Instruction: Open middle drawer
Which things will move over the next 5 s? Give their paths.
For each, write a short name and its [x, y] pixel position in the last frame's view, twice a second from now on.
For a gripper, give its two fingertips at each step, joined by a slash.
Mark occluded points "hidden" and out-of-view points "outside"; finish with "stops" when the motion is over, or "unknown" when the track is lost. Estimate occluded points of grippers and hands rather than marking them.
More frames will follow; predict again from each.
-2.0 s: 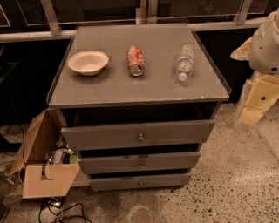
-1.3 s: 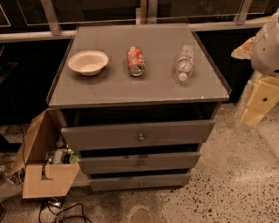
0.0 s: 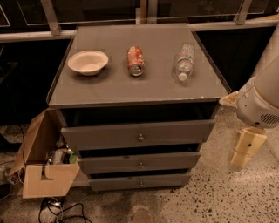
robot gripper: [219, 101]/[234, 169] [230, 130]/[246, 202] [233, 139]/[250, 213] [225, 151]/[243, 221] [213, 160]/[229, 221] [208, 161]/[223, 221] [196, 161]/[205, 219] [193, 162]/[202, 218] [189, 162]/[196, 215] [184, 162]/[189, 211] [174, 159]/[175, 205]

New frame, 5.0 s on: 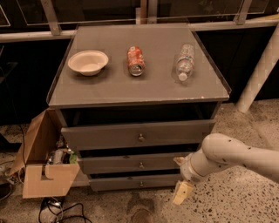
grey middle drawer: [139, 160] [139, 160] [139, 160] [139, 160] [139, 160] [139, 160] [139, 160] [139, 161] [139, 162] [139, 164] [139, 166]
robot gripper: [174, 159]/[175, 205] [172, 159]/[171, 203] [170, 159]/[166, 202] [169, 158]/[163, 199] [168, 158]/[161, 199] [161, 151]/[153, 187] [159, 151]/[150, 187] [159, 151]/[150, 188] [158, 153]/[150, 192] [159, 155]/[151, 193] [160, 158]/[153, 196]

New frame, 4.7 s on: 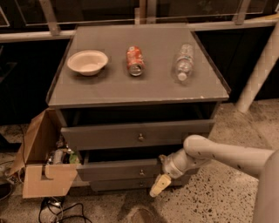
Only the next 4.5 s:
grey middle drawer: [139, 165] [139, 167] [139, 167] [139, 170] [139, 171] [139, 171] [139, 171] [139, 171] [140, 173] [140, 176]
robot gripper: [159, 156]/[152, 195] [160, 159]/[154, 197] [161, 159]/[155, 198] [164, 163]/[158, 200] [165, 160]/[159, 197] [164, 153]/[158, 190] [164, 157]/[158, 193] [164, 163]/[158, 200] [168, 167]/[162, 205] [174, 172]/[168, 210]

